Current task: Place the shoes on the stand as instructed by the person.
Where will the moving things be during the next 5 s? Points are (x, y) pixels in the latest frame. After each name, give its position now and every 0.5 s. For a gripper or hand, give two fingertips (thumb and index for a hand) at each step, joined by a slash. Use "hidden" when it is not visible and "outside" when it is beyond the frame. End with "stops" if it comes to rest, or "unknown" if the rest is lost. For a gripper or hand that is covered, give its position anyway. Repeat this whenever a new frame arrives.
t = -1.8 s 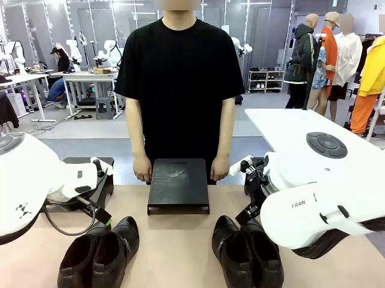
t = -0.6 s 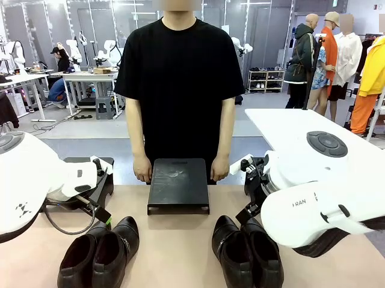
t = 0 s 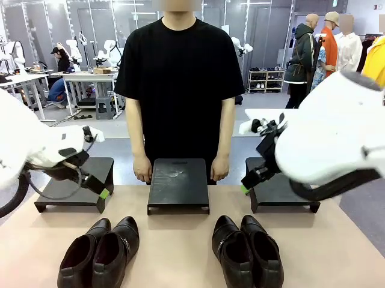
hand on the left: (150, 178)/(147, 182) (150, 178)/(147, 182) (150, 178)/(147, 181) (150, 177)/(148, 181) (151, 176)/(149, 180) (153, 172)/(150, 175) (157, 162)/(155, 171) (160, 153)/(160, 166) (163, 144)/(165, 161) (162, 142)/(163, 159) (164, 141)/(164, 157)
hand on the right: (212, 178)/(215, 181) (212, 177)/(215, 181) (212, 177)/(215, 181) (212, 177)/(215, 181) (212, 176)/(215, 180) (215, 177)/(218, 181) (216, 176)/(219, 179) (217, 175)/(220, 178) (217, 173)/(220, 176) (216, 175)/(219, 178) (220, 176)/(223, 179)
robot's left gripper: (105, 195)/(86, 184) (62, 169)/(57, 169) outside outside outside outside outside outside outside outside outside
robot's right gripper: (264, 179)/(243, 191) (297, 167)/(286, 166) outside outside outside stops

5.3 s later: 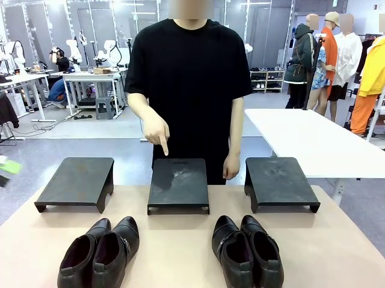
pair of black leather shoes: (99, 254) (99, 254) (99, 254) (99, 254) (99, 254) (99, 254) (99, 251) (99, 237) (98, 222) (98, 215) (106, 208)
hand on the left: (167, 139)/(167, 155) (169, 137)/(168, 152) (171, 135)/(169, 148) (173, 135)/(172, 148) (169, 135)/(169, 149) stops
hand on the right: (224, 176)/(227, 179) (227, 175)/(230, 178) (230, 174)/(233, 177) (220, 174)/(223, 177) stops
robot's left gripper: (23, 172)/(12, 183) (87, 204)/(60, 209) (94, 241)/(62, 244) (103, 250)/(70, 251) (105, 257)/(73, 258) (99, 262)/(88, 261) (95, 263)/(91, 262) (95, 260)/(93, 259) (95, 222)/(92, 222) (94, 218)/(91, 218) (95, 217)/(92, 217)

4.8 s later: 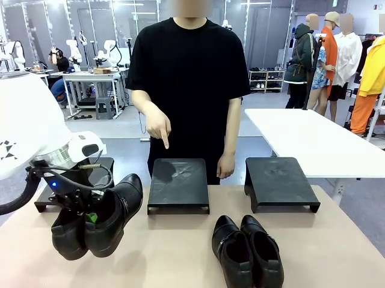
pair of black leather shoes: (97, 218) (119, 193) (143, 172) (165, 166) (176, 169) (178, 175) stops
hand on the left: (168, 134)/(167, 148) (169, 133)/(168, 146) (171, 130)/(170, 144) (171, 130)/(170, 144) (171, 130)/(170, 143) (170, 130)/(169, 143) (170, 130)/(169, 143) (170, 131)/(169, 144) (151, 150)/(148, 158) (149, 166)/(145, 170) (154, 172)/(150, 176)
robot's left gripper: (94, 219)/(91, 219) (114, 199)/(112, 199) (143, 174)/(141, 174) (168, 165)/(165, 165) (179, 172)/(177, 172) (179, 175)/(177, 175) (181, 177)/(173, 176) (188, 174)/(168, 173) (191, 173)/(168, 172) stops

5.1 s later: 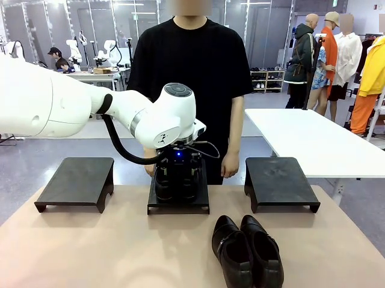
hand on the left: (155, 172)/(152, 176) (156, 173)/(152, 177) (160, 171)/(157, 175) (165, 169)/(162, 174) (160, 173)/(157, 178) (154, 178)/(151, 182) (149, 180)/(146, 185) (146, 182)/(142, 187) (142, 183)/(138, 188) (143, 183)/(140, 187) (145, 182)/(142, 187)
hand on the right: (221, 175)/(225, 178) (225, 175)/(228, 178) (228, 176)/(232, 180) (233, 178)/(237, 181) (226, 175)/(230, 179) (220, 173)/(223, 176) (222, 161)/(227, 163) (240, 136)/(250, 133) (257, 112)/(273, 103) (249, 125)/(264, 126) (242, 135)/(259, 145)
robot's left gripper: (192, 173)/(168, 172) (192, 173)/(168, 172) (180, 154)/(154, 154) (139, 149)/(113, 156) (57, 175)/(42, 191) outside outside outside outside outside outside

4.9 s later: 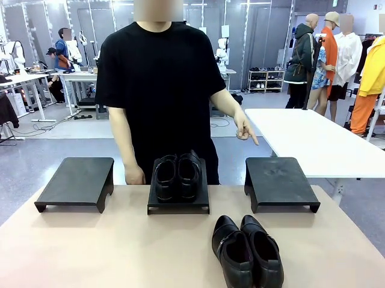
hand on the left: (144, 182)/(141, 187) (149, 181)/(146, 185) (154, 179)/(150, 183) (156, 177)/(152, 181) (158, 175)/(154, 179) stops
robot's right gripper: outside outside outside outside outside/(384, 186) (332, 201)/(309, 198) (302, 221)/(271, 222) (279, 234)/(246, 236) (270, 247)/(238, 247) (262, 251)/(238, 253) (253, 260)/(245, 261)

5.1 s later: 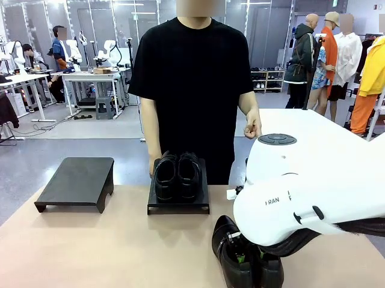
pair of black leather shoes: (248, 253) (248, 253) (251, 246) (265, 213) (268, 214) (273, 203) (293, 161) (281, 166) (277, 170) (275, 172) (275, 173)
hand on the right: (247, 133)/(261, 147) (246, 131)/(260, 146) (246, 130)/(260, 145) (245, 128)/(259, 142) (244, 125)/(259, 140) (243, 122)/(258, 137) (243, 120)/(257, 134) (244, 117)/(259, 131) (244, 118)/(260, 132) (246, 120)/(261, 135) (246, 121)/(261, 135)
robot's right gripper: (258, 260)/(241, 262) (252, 261)/(249, 262) (256, 250)/(254, 250) (271, 216)/(268, 216) (271, 220)/(269, 220) (278, 207)/(276, 207) (298, 165)/(295, 165) (285, 169)/(283, 169) (282, 173)/(280, 173) (280, 175)/(279, 175) (281, 178)/(279, 178)

